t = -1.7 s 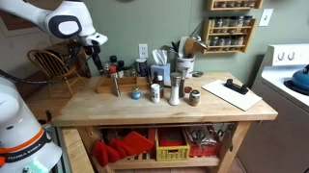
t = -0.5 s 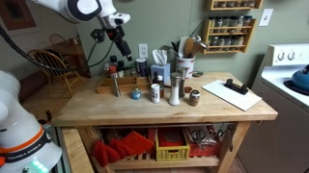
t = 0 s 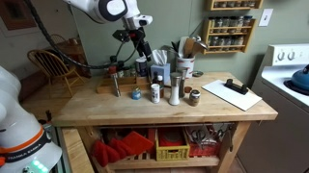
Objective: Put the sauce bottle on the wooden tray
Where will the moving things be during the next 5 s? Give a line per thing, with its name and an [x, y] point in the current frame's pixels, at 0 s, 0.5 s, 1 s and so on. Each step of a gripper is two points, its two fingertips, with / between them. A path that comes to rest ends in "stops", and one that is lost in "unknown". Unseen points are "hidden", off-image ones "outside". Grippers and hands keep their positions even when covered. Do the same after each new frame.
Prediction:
orange sauce bottle with white cap: [160, 87] [160, 87] [160, 87] [160, 87] [160, 87] [160, 87] [160, 85] [155, 77] [138, 65] [120, 60] [103, 57]
gripper: [150, 61]/[142, 57] [157, 69]/[149, 65] [160, 74]/[152, 70] [160, 78]/[155, 75] [162, 78]/[157, 76] [162, 79]/[159, 78] [162, 78]/[159, 77] [158, 67]/[155, 66] [137, 53]/[134, 53] [117, 47]/[114, 47] [102, 47]/[98, 47]

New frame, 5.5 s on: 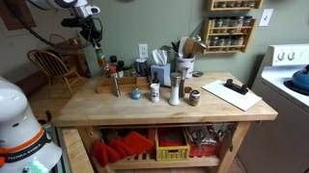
orange sauce bottle with white cap: [100, 57] [100, 61] [101, 65] [103, 68] [106, 71] [106, 72] stops
gripper: [100, 47]/[96, 47] [100, 52]/[96, 52] [101, 56]/[97, 55] [103, 58]/[99, 58] [107, 60]/[103, 60] [108, 61]/[104, 60] [108, 61]/[105, 61] [108, 64]/[105, 63] [109, 65]/[103, 64] [105, 62]/[94, 59] [102, 53]/[92, 50]

